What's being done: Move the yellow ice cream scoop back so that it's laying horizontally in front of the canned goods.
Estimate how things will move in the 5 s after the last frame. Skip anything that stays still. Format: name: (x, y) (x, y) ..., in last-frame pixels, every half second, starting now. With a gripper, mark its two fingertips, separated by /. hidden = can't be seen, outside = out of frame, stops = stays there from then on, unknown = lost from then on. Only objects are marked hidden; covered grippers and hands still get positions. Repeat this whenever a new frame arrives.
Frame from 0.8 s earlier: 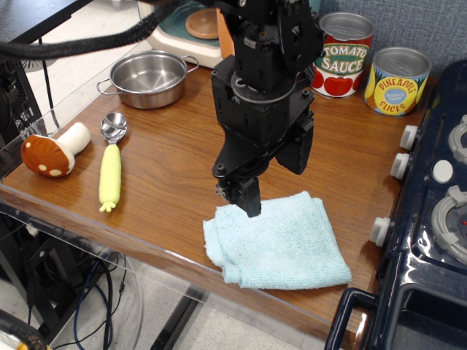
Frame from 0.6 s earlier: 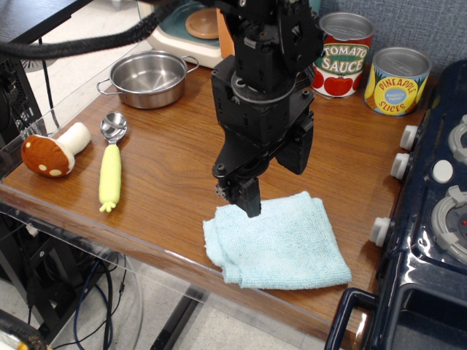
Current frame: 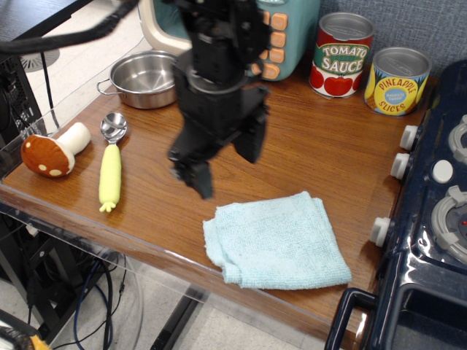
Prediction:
yellow-handled ice cream scoop: (112, 162) (112, 162) (112, 162) (112, 162) (113, 163) (123, 161) (162, 144) (202, 126) (262, 105) (307, 105) (321, 116)
black robot gripper: (207, 197)/(252, 161) (127, 183)/(178, 153) (91, 183)/(141, 161) (84, 188)/(133, 171) (95, 187)/(132, 174) (114, 180)/(138, 172) (157, 164)/(178, 152) (199, 147)/(219, 132) (265, 126)/(281, 110) (314, 126)/(328, 110) (329, 137)/(343, 122)

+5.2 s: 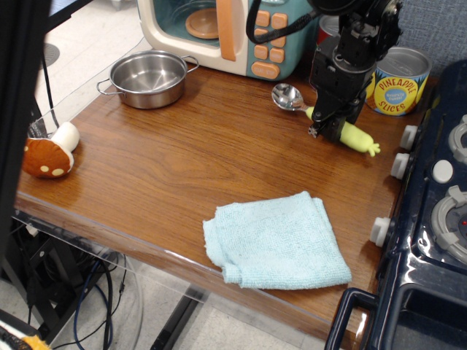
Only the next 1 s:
black robot gripper: (333, 141)/(347, 125) (330, 141)/(346, 123) (318, 144)/(343, 116)

